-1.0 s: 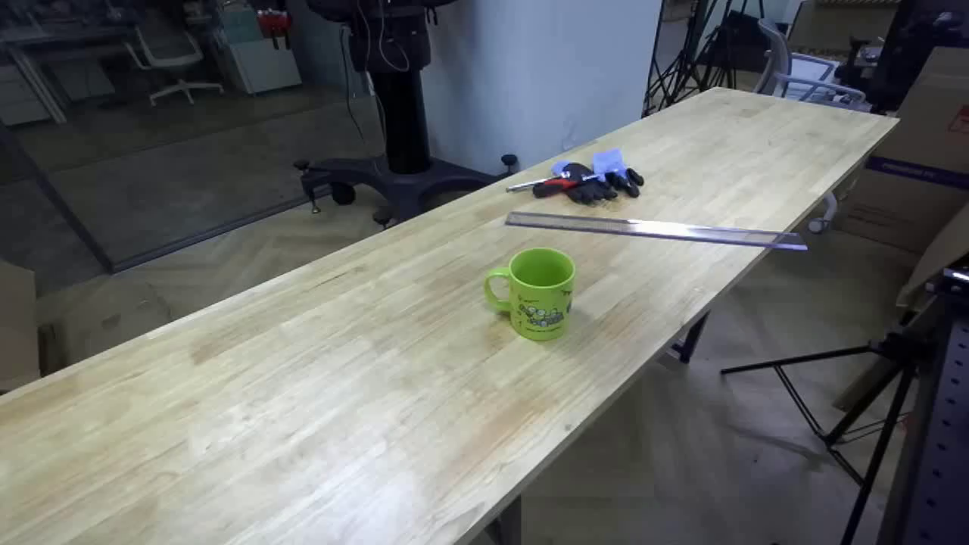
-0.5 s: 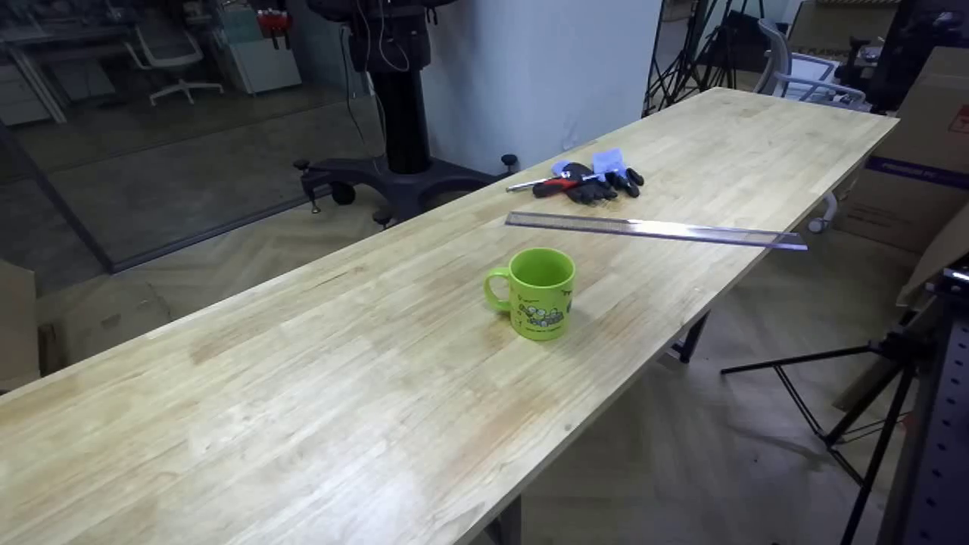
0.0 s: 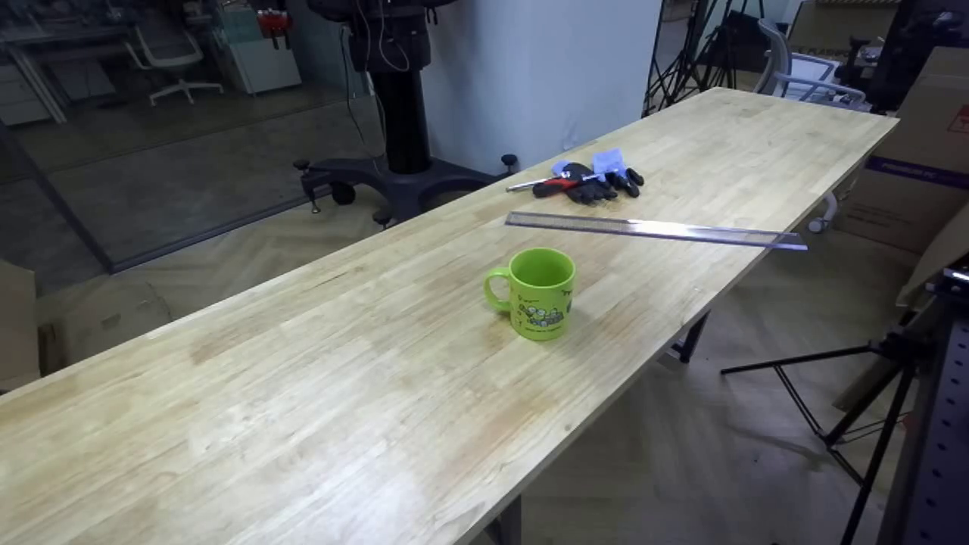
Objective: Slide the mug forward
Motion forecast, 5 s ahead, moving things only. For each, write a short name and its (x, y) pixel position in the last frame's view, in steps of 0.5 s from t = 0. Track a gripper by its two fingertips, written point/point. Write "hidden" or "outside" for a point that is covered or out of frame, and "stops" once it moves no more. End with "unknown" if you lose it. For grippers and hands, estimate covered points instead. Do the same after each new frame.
gripper: outside (739, 18)/(688, 33) (730, 93)/(676, 112) (727, 108)/(675, 127) (712, 125)/(667, 144) (637, 174)/(600, 191) (590, 205)/(554, 225) (603, 217)/(568, 245) (596, 233)/(562, 263) (578, 234)/(545, 264) (553, 255)/(536, 271)

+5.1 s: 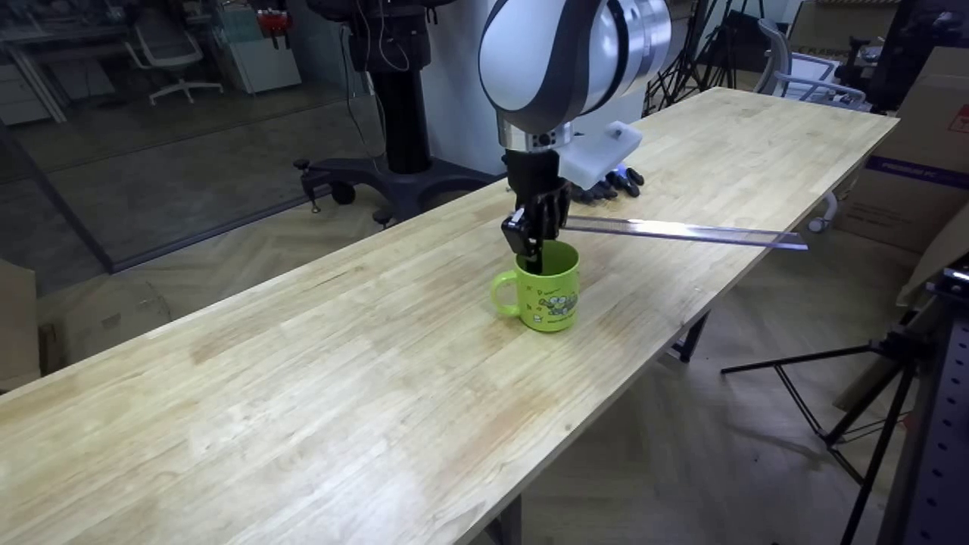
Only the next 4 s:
green mug with cartoon print: (544, 286) (512, 297) (512, 298) (513, 281) (508, 266) (472, 265) (435, 264) (425, 263) (425, 263)
gripper: (547, 260)/(535, 272) (528, 275)/(525, 279) (529, 276)/(526, 280) (529, 276)/(526, 280) (529, 240)/(525, 244) (484, 233)/(480, 236) (448, 245)/(444, 248) (448, 245)/(425, 259) (454, 227)/(412, 254)

